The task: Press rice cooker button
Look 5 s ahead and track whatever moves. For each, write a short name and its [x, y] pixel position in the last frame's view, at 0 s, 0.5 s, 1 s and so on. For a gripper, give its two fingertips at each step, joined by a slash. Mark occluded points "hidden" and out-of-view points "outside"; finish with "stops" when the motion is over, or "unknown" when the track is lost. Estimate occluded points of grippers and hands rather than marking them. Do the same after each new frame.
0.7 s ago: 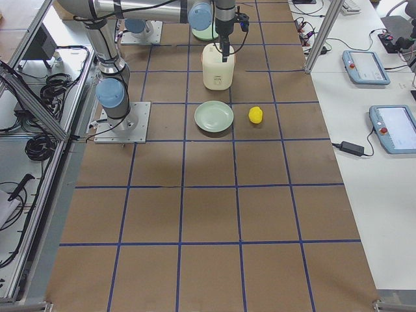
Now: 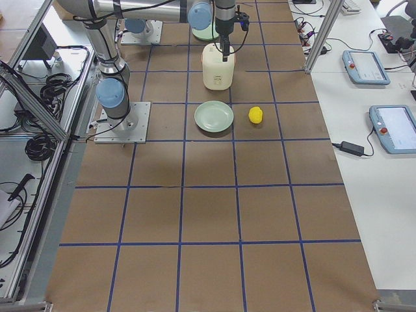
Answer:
black robot gripper: [225, 61]/[225, 60] [224, 59]/[224, 58] [223, 57]/[223, 56] [222, 55]/[222, 54] [220, 52]/[220, 51] [219, 52]/[219, 51] [219, 55]/[219, 54] [219, 58]/[219, 57] stops

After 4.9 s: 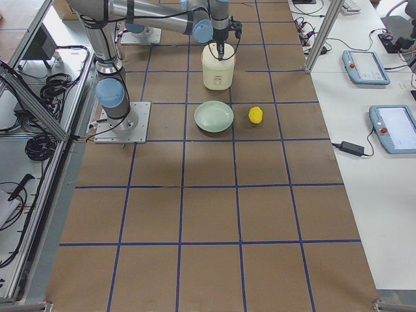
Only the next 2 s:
cream rice cooker lid: [218, 55] [219, 42] [219, 31] stops
black robot gripper: [220, 60]/[220, 59] [224, 55]/[224, 53] [228, 50]/[228, 48] [229, 56]/[229, 53] [229, 58]/[229, 56]

